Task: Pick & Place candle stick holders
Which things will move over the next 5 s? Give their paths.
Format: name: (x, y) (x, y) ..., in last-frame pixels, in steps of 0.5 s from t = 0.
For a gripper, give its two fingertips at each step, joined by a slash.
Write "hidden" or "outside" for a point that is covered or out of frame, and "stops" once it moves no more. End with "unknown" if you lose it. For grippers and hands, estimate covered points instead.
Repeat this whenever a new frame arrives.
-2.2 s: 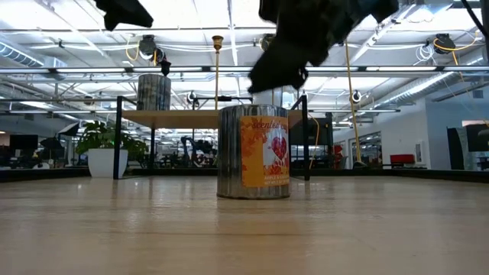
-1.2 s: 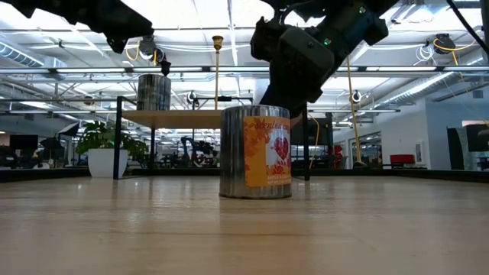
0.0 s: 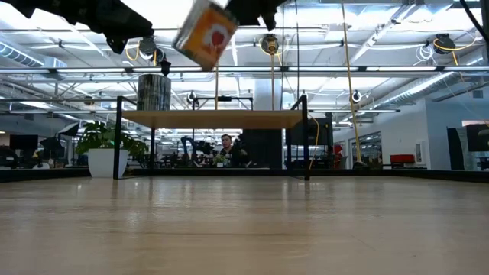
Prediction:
silver candle jar with orange label: (206, 35) (224, 72) (225, 79) (221, 84) (216, 88) (217, 91) (223, 93) stops
robot's left gripper: (153, 32)/(151, 26) (153, 32)/(151, 26) (153, 32)/(151, 26) (158, 22)/(156, 17) (157, 26)/(155, 21) stops
robot's right gripper: (220, 30)/(220, 30) (235, 62)/(235, 62) (236, 67)/(236, 67) (232, 44)/(232, 44) (226, 81)/(226, 81) (227, 82)/(228, 83) (225, 81)/(228, 82) (234, 46)/(237, 47) (275, 22)/(275, 30) (450, 27)/(431, 53) outside

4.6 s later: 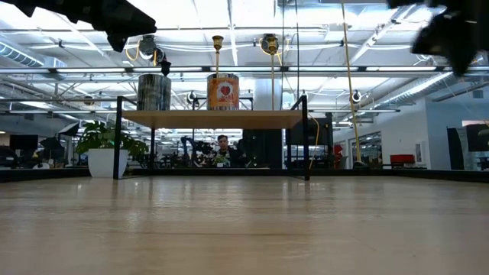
shiny silver candle jar: hidden hidden hidden hidden hidden (348, 62) (276, 7) (279, 45) (284, 75) (284, 89) (282, 92)
robot's right gripper: outside/(467, 63) outside outside outside outside (396, 89)/(396, 89) (295, 19)/(295, 19) (292, 51)/(292, 51) (292, 61)/(292, 61) (293, 82)/(293, 82) (285, 81)/(286, 81)

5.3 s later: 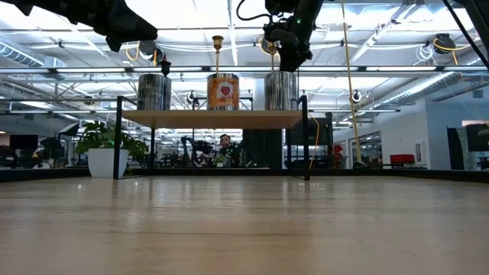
robot's left gripper: (157, 36)/(156, 31) (156, 36)/(156, 32) (128, 15)/(127, 11) (118, 41)/(116, 38) (125, 53)/(123, 51) (126, 59)/(124, 57) (126, 68)/(123, 65) stops
robot's right gripper: (283, 80)/(284, 81) (278, 52)/(279, 53) (286, 9)/(286, 11) (338, 29)/(337, 30) (370, 47)/(368, 48) (377, 63)/(375, 64) (380, 75)/(378, 76) stops

